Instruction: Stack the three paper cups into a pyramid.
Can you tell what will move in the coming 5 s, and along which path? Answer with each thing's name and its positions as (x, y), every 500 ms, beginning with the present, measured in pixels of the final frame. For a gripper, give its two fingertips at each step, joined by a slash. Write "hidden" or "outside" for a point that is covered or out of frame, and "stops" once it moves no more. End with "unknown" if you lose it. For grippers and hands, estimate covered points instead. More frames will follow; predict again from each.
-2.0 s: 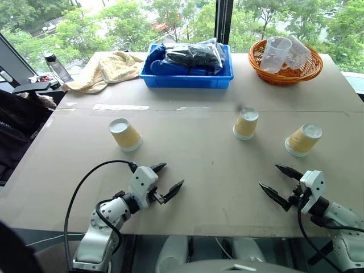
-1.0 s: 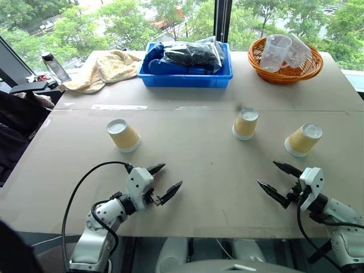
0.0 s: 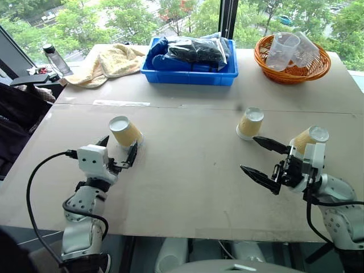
tan ribbed paper cup: (126, 134) (126, 132) (126, 131) (150, 134) (223, 156) (227, 168) stops
tan ribbed paper cup: (250, 123) (250, 123) (250, 123) (250, 123) (249, 123) (247, 122) (247, 121) (245, 121) (245, 121) (245, 126) (250, 151)
left gripper: (109, 135)/(137, 140) (111, 131)/(138, 135) (113, 127)/(138, 129) (140, 129)/(162, 134) (228, 147)/(234, 166) (231, 154)/(234, 180) (207, 144)/(214, 170) (170, 109)/(180, 136) (156, 113)/(164, 141) (161, 118)/(166, 147) (169, 123)/(171, 153)
right gripper: (240, 165)/(253, 138) (238, 164)/(250, 135) (235, 162)/(248, 133) (239, 164)/(252, 135) (258, 181)/(271, 152) (269, 193)/(284, 164) (267, 181)/(284, 154) (256, 141)/(276, 124) (243, 122)/(261, 111) (237, 126)/(254, 114) (243, 152)/(259, 138)

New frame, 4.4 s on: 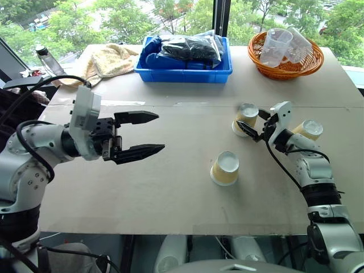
tan ribbed paper cup: (245, 121) (249, 146) (254, 171) (253, 177) (253, 174) stops
tan ribbed paper cup: (303, 136) (303, 136) (303, 136) (303, 136) (303, 136) (303, 136) (303, 136) (303, 136) (302, 134) (270, 149) (254, 156)
left gripper: (159, 117)/(165, 146) (168, 122)/(170, 152) (176, 127)/(175, 158) (181, 129)/(178, 161) (181, 129)/(179, 161) (184, 124)/(183, 157) (191, 114)/(192, 146) (194, 111)/(196, 142) (195, 114)/(197, 145) (194, 117)/(195, 149) (194, 117)/(195, 149)
right gripper: (236, 121)/(253, 109) (242, 146)/(258, 133) (247, 172)/(263, 158) (248, 179)/(263, 164) (248, 181)/(263, 159) (264, 170)/(282, 149) (288, 146)/(311, 134) (293, 133)/(317, 126) (293, 129)/(315, 124) (261, 148)/(282, 135) (244, 158)/(265, 139)

